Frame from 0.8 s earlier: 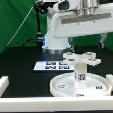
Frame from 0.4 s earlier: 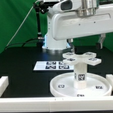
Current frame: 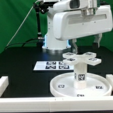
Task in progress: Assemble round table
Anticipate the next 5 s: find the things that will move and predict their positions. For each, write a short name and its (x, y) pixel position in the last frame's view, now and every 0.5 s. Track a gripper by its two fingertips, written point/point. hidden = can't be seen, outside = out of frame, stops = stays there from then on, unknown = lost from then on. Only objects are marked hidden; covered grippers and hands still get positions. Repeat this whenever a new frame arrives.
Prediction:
gripper: (79, 52)/(94, 48) (80, 53)/(90, 48) (84, 54)/(86, 49) (84, 55)/(82, 51) (83, 58)/(81, 53) (81, 61)/(80, 55) (80, 62)/(79, 57) (80, 61)/(80, 57) (76, 61)/(83, 57) (75, 60)/(85, 57) (72, 60)/(87, 58)

